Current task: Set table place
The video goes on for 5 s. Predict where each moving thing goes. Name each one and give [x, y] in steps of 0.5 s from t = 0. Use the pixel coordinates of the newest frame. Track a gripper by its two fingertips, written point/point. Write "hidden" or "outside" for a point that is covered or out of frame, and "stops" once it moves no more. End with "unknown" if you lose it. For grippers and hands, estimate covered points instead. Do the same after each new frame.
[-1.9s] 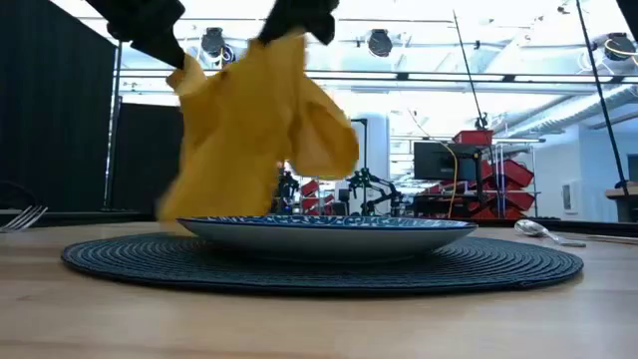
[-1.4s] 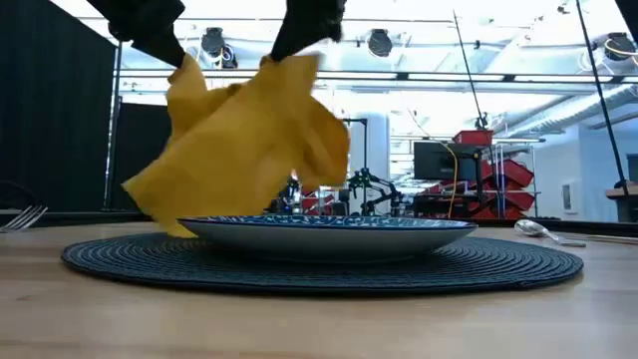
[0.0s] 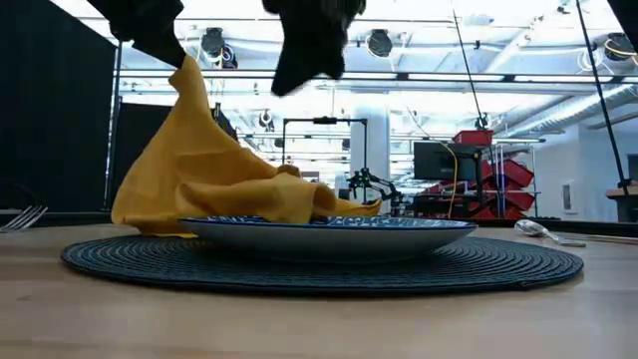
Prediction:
yellow cloth napkin: [217, 181] [217, 181] [217, 181] [217, 181] [217, 181] [238, 175] [253, 170] [246, 172] [233, 177] stops
right gripper: [272, 91]/[280, 97] [276, 137]/[288, 142] [280, 167]/[292, 170] [284, 172]/[293, 175] [288, 177]/[294, 179] [297, 142]/[303, 143] [301, 115]/[307, 116] [301, 131]/[307, 133] [296, 161]/[304, 164] [284, 153]/[297, 156] [294, 168]/[308, 170]

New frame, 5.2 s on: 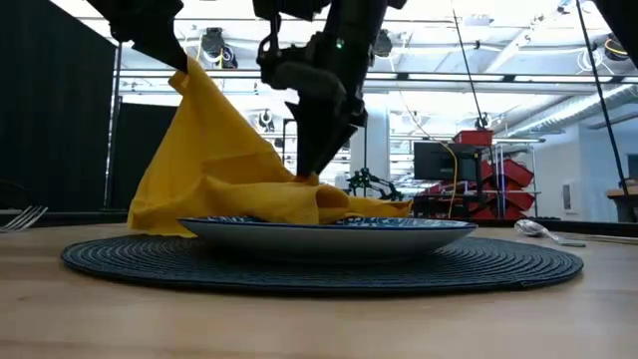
yellow cloth napkin: [233, 177] [233, 177] [233, 177] [252, 156] [268, 136] [269, 117] [271, 97] [276, 100] [284, 118] [282, 142] [284, 163]
left gripper: [185, 73]/[188, 70] [185, 73]/[188, 70] [185, 73]/[188, 70] [200, 51]/[204, 48] [212, 34]/[216, 30] outside outside outside outside outside [212, 35]/[217, 31]
right gripper: [298, 179]/[310, 181] [298, 182]/[308, 182] [299, 179]/[304, 181] [342, 99]/[347, 100] [377, 34]/[382, 35] outside outside outside outside outside [391, 81]/[396, 83]

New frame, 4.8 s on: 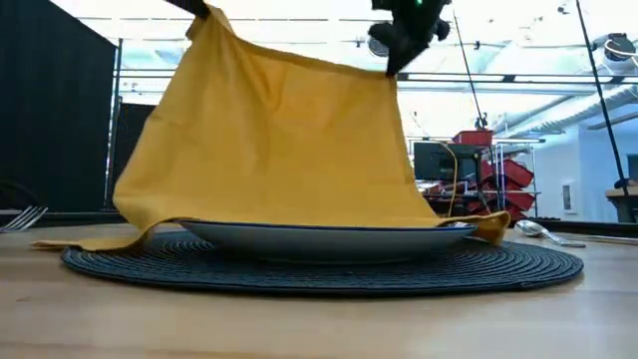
yellow cloth napkin: [275, 160] [297, 168] [306, 182] [315, 197] [299, 198] [296, 197] [295, 199] [298, 198] [299, 197] [289, 201] [288, 208]
left gripper: [205, 18]/[210, 14] [222, 60]/[227, 57] [231, 93]/[236, 90] [240, 127]/[245, 124] [258, 119]/[263, 116] [285, 107]/[290, 104] [287, 113]/[292, 110] [278, 111]/[283, 108] [261, 111]/[266, 108] [248, 120]/[253, 117] [238, 131]/[245, 131]
right gripper: [387, 75]/[392, 77] [398, 90]/[402, 92] [405, 97]/[409, 99] [411, 103]/[416, 106] [429, 134]/[434, 136] [406, 150]/[416, 149] [360, 103]/[368, 111] [349, 111]/[356, 120] [413, 178]/[420, 182] [394, 173]/[404, 180] [375, 168]/[386, 175]

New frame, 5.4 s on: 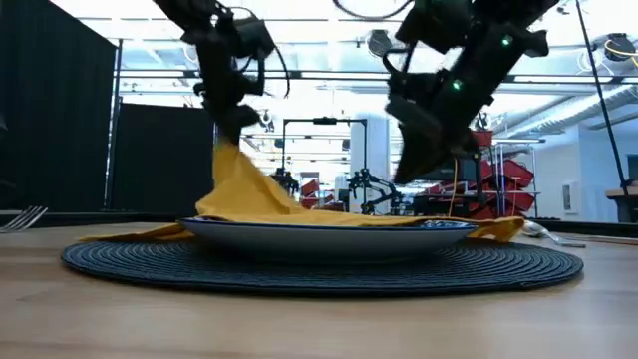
yellow cloth napkin: [294, 213] [310, 219] [319, 222] stops
left gripper: [230, 144]/[238, 146] [278, 148]/[285, 147] [334, 172]/[340, 169] [378, 204]/[384, 201] [383, 213]/[389, 210] [379, 226]/[386, 224] [376, 228]/[382, 226] [375, 228]/[381, 226] [375, 228]/[381, 226] [381, 221]/[388, 219] [385, 216]/[392, 213]
right gripper: [394, 181]/[403, 184] [428, 204]/[438, 208] [449, 215]/[460, 218] [453, 200]/[463, 202] [456, 184]/[468, 187] stops

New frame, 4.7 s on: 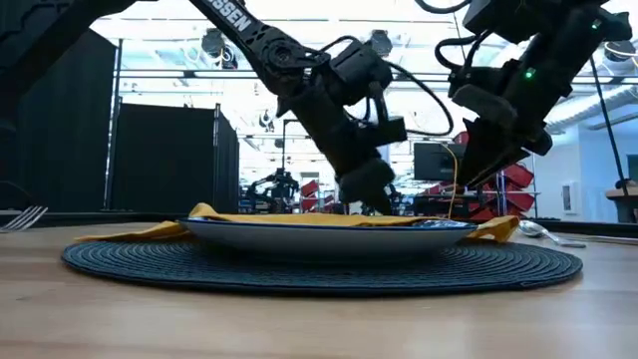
left gripper: [386, 216]/[393, 213] [385, 216]/[392, 213] [386, 216]/[393, 213] [382, 221]/[389, 219] [381, 221]/[388, 219] [382, 231]/[390, 229] [390, 218]/[399, 216] [386, 222]/[395, 220] [386, 223]/[395, 221] [383, 227]/[393, 225] [381, 218]/[398, 221]

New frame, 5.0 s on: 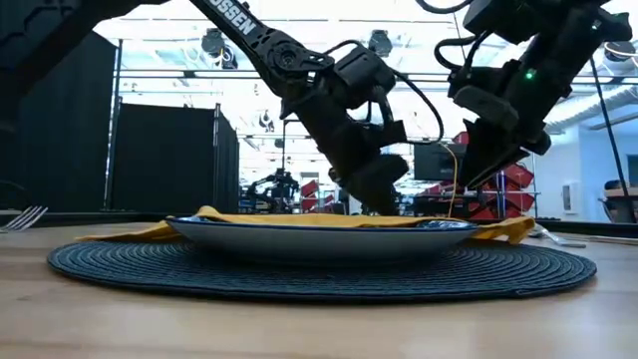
left gripper: [381, 218]/[398, 221] [378, 228]/[402, 231] [380, 229]/[396, 231] [384, 229]/[393, 229] [381, 214]/[386, 212] [359, 189]/[365, 187] [347, 179]/[352, 177] [342, 177]/[347, 175] [336, 176]/[341, 174] stops
right gripper: [458, 185]/[470, 189] [456, 183]/[468, 187] [456, 183]/[468, 187] [456, 183]/[468, 187] [458, 182]/[469, 187] [469, 175]/[479, 183] [473, 175]/[485, 185] [473, 181]/[489, 190] [473, 187]/[494, 195] [469, 192]/[489, 208] [464, 197]/[482, 221]

